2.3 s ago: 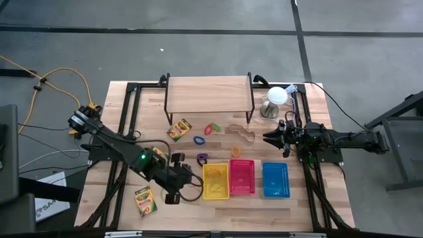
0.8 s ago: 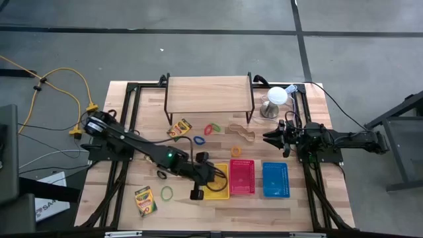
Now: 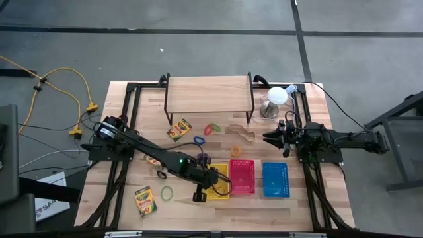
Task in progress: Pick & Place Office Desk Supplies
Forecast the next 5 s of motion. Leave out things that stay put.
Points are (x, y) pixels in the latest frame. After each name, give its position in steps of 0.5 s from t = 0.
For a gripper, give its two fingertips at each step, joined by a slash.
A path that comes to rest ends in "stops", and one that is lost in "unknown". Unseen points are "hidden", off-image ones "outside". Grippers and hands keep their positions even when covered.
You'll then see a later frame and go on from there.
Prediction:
robot's left gripper: (213, 184)/(213, 184) (213, 183)/(213, 185) (213, 182)/(213, 187) (204, 182)/(203, 187) (192, 181)/(192, 186) (173, 182)/(175, 187) (168, 181)/(170, 186) (166, 185)/(167, 189) stops

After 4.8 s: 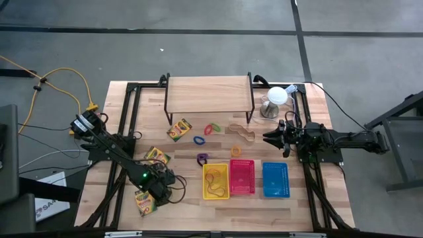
thin green rubber band: hidden hidden hidden hidden hidden (171, 190) (189, 179) (201, 166) (205, 167) (211, 169) (217, 171)
robot's left gripper: (166, 184)/(167, 189) (166, 185)/(166, 188) (166, 186)/(166, 186) (168, 187)/(168, 187) (170, 184)/(170, 184) (175, 182)/(175, 182) (190, 171)/(190, 171) (199, 161)/(199, 161) (206, 166)/(206, 166) (219, 171)/(219, 171) (220, 171)/(220, 171)

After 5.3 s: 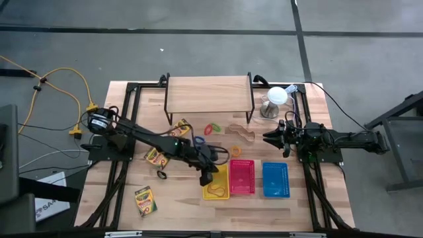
robot's left gripper: (218, 171)/(218, 171) (216, 175)/(216, 175) (216, 174)/(216, 175) (216, 173)/(217, 176) (216, 173)/(217, 176) (209, 176)/(209, 179) (196, 172)/(196, 175) (185, 176)/(185, 179) (172, 177)/(173, 180) (164, 180)/(165, 183) (163, 177)/(164, 179)

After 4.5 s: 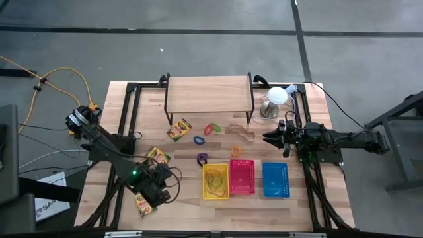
black hair tie: hidden hidden hidden hidden hidden hidden hidden hidden hidden (177, 171) (188, 169)
robot's left gripper: (164, 180)/(165, 183) (163, 177)/(164, 179) (161, 177)/(162, 180) (162, 177)/(163, 180) (163, 178)/(164, 181) (163, 177)/(164, 180) (164, 178)/(164, 178) (164, 178)/(164, 178) (168, 174)/(168, 174) (172, 173)/(172, 173) (191, 171)/(191, 171)

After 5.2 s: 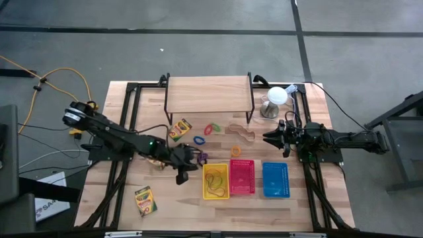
black hair tie: (196, 168) (205, 163) (208, 165) (216, 169) (218, 175) (217, 177) (219, 184) stops
robot's left gripper: (196, 169)/(196, 169) (205, 165)/(205, 165) (209, 166)/(209, 166) (220, 173)/(220, 173) (218, 177)/(218, 177) (217, 179)/(217, 179) (217, 177)/(217, 180) (217, 177)/(217, 181) (212, 165)/(212, 168) (206, 161)/(206, 164) (198, 157)/(198, 160)

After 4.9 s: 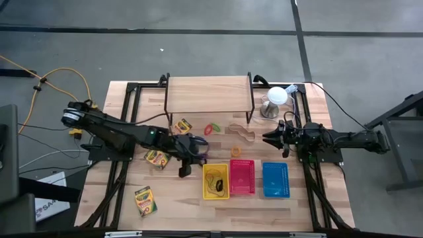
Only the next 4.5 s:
robot's left gripper: (201, 159)/(201, 162) (186, 153)/(186, 157) (182, 153)/(182, 156) stops
robot's right gripper: (262, 139)/(262, 136) (262, 139)/(262, 136) (262, 139)/(262, 136) (262, 139)/(262, 136) (262, 139)/(262, 136) (263, 138)/(262, 135) (265, 136)/(264, 132) (259, 131)/(259, 127) (249, 130)/(249, 125) (242, 127)/(243, 122)

